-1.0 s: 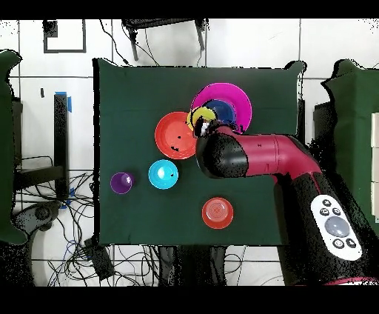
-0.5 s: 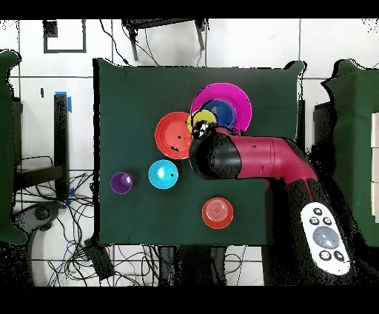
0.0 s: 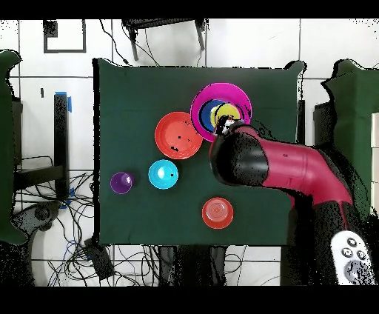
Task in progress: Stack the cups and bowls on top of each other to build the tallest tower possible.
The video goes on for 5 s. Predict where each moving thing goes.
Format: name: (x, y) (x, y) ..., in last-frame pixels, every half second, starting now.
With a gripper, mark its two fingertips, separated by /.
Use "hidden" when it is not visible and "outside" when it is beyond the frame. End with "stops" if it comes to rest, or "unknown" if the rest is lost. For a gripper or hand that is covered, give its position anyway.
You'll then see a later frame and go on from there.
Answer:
yellow-green cup: (226, 117) (250, 111) (257, 110) (255, 111) (251, 116) (246, 117) (241, 118) (243, 118) (242, 119) (232, 119) (217, 120)
gripper: (241, 121)/(241, 121) (268, 115)/(268, 115) (272, 115)/(272, 115) (269, 117)/(269, 117) (264, 120)/(264, 120) (257, 122)/(257, 122) (253, 123)/(253, 123) (256, 122)/(256, 122) (254, 124)/(254, 124) (242, 124)/(242, 124) (229, 123)/(229, 123)

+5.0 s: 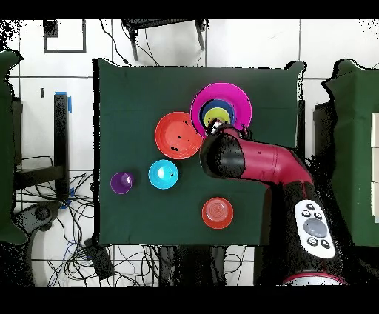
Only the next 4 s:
yellow-green cup: (217, 120) (223, 119) (229, 122) (233, 127) stops
dark blue cup: (217, 117) (219, 117) (226, 121) (229, 126) stops
gripper: (229, 123)/(229, 123) (237, 123)/(237, 123) (242, 118)/(253, 124) (242, 117)/(254, 124) (248, 115)/(260, 122) (290, 118)/(302, 127) (306, 119)/(318, 129) (294, 112)/(306, 122) unknown

